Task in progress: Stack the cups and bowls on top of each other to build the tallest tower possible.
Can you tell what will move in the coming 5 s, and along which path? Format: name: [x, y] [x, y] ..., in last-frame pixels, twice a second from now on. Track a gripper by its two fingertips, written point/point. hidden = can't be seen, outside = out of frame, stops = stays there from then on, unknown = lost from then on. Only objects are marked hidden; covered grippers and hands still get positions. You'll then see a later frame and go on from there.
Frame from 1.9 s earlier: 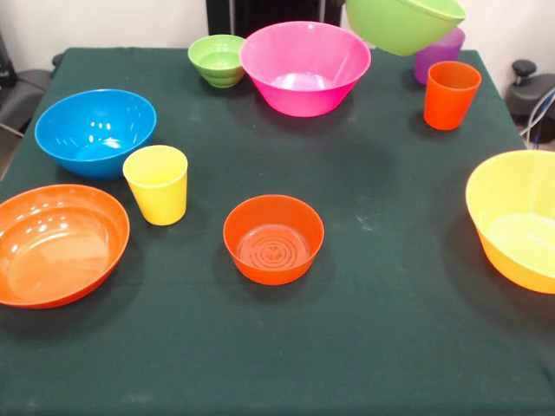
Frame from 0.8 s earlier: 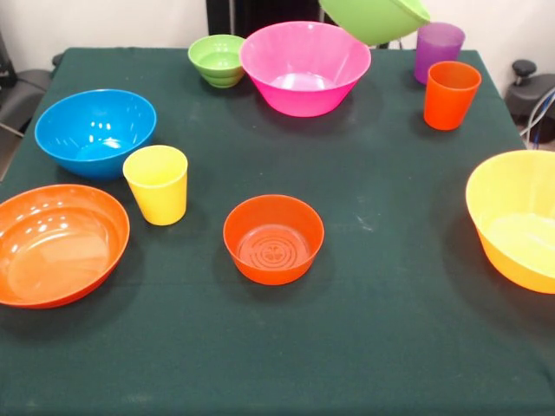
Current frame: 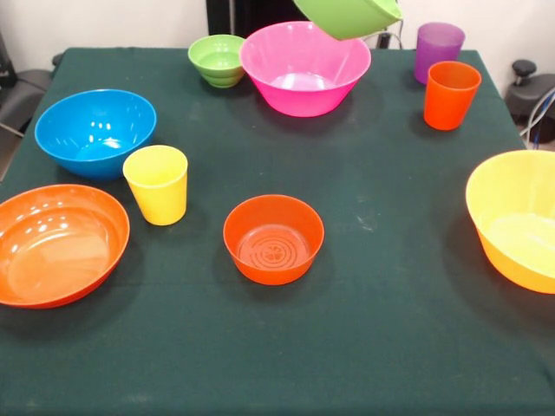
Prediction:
large green bowl: [345, 3] [336, 14] [327, 45] [324, 64] [319, 82] [312, 112] [309, 156] [317, 184] [326, 194] [307, 192] [290, 187]
robot gripper: outside outside [266, 30]/[291, 8] [259, 49]/[285, 26] [248, 66]/[275, 44] [235, 94]/[263, 75] [227, 136]/[256, 120] [234, 165]/[263, 151] [244, 174]/[271, 163] [223, 172]/[248, 169] [205, 168]/[229, 170]

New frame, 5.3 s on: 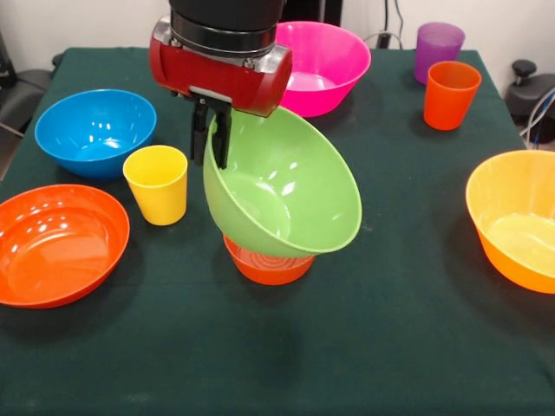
large green bowl: [282, 181] [291, 179] [295, 185] [300, 191] [305, 193] [307, 195] [308, 201] [302, 209] [294, 209] [291, 189] [290, 171]
robot gripper: [199, 164]/[220, 167] [211, 162]/[233, 166] [215, 169]/[237, 173] [220, 174]/[243, 178] [226, 177]/[249, 180] [229, 180]/[251, 184] [231, 187]/[253, 190] [227, 195]/[248, 199] [220, 197]/[239, 200] [214, 177]/[234, 180] [209, 158]/[232, 161]

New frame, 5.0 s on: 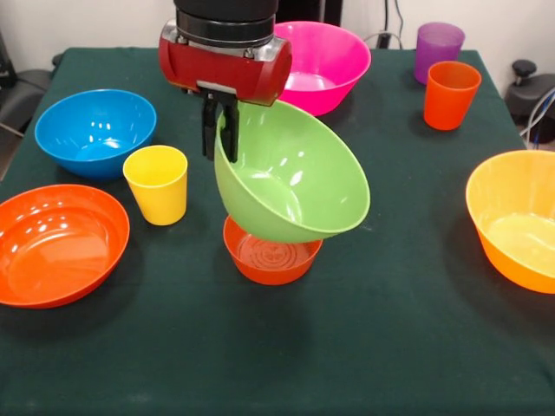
large green bowl: [290, 171] [299, 168] [308, 166] [310, 171] [311, 177] [312, 190] [310, 194] [295, 195] [281, 193] stops
robot gripper: [209, 158]/[232, 161] [221, 157]/[242, 159] [232, 156]/[253, 158] [236, 160]/[257, 162] [237, 167]/[258, 169] [241, 182]/[261, 184] [240, 186]/[259, 188] [225, 186]/[243, 188] [211, 184]/[229, 187] stops

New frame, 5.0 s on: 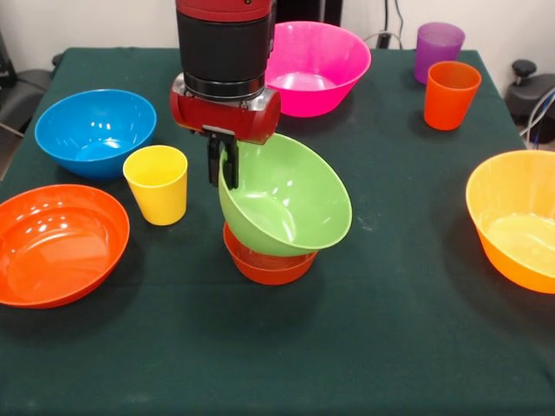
large green bowl: [284, 194] [287, 195] [298, 198] [307, 207] [308, 212] [305, 210] [301, 207] [293, 207] [279, 210] [280, 213] [286, 214]
small orange bowl: [273, 239] [273, 239] [275, 239] [282, 237] [289, 238] [287, 238] [285, 238] [282, 239] [276, 242] [278, 244] [282, 245]
robot gripper: [214, 185]/[232, 188] [218, 185]/[236, 189] [228, 189]/[246, 192] [238, 197]/[255, 200] [241, 201]/[257, 205] [237, 200]/[253, 203] [234, 197]/[250, 200] [227, 195]/[246, 199] [213, 193]/[246, 201] [212, 192]/[258, 204] [219, 193]/[266, 205]

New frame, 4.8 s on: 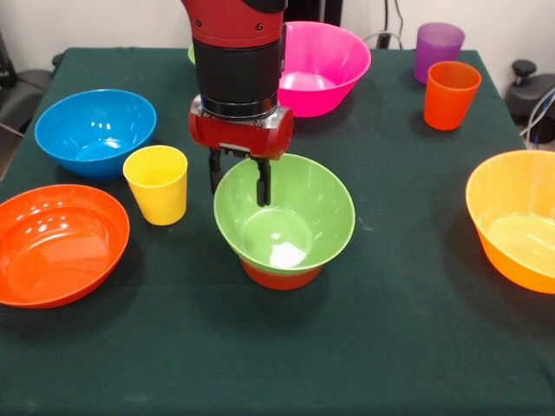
robot gripper: [218, 193]/[264, 205] [221, 193]/[268, 204] [218, 190]/[265, 201] [212, 186]/[260, 196] [213, 184]/[262, 194] [219, 173]/[267, 183] [231, 171]/[279, 179] [245, 171]/[293, 178] [291, 172]/[344, 178] [331, 174]/[388, 180] [332, 186]/[392, 195]

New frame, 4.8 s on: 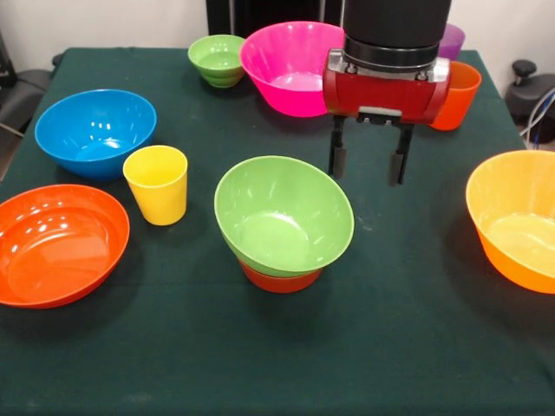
robot gripper: [336, 178]/[395, 185] [324, 199]/[386, 211] [330, 226]/[391, 238] [335, 250]/[398, 264] [330, 270]/[395, 287] [345, 292]/[411, 310] [363, 304]/[434, 322] [375, 300]/[446, 319] [378, 296]/[449, 316] [390, 293]/[463, 313] [400, 289]/[473, 309]

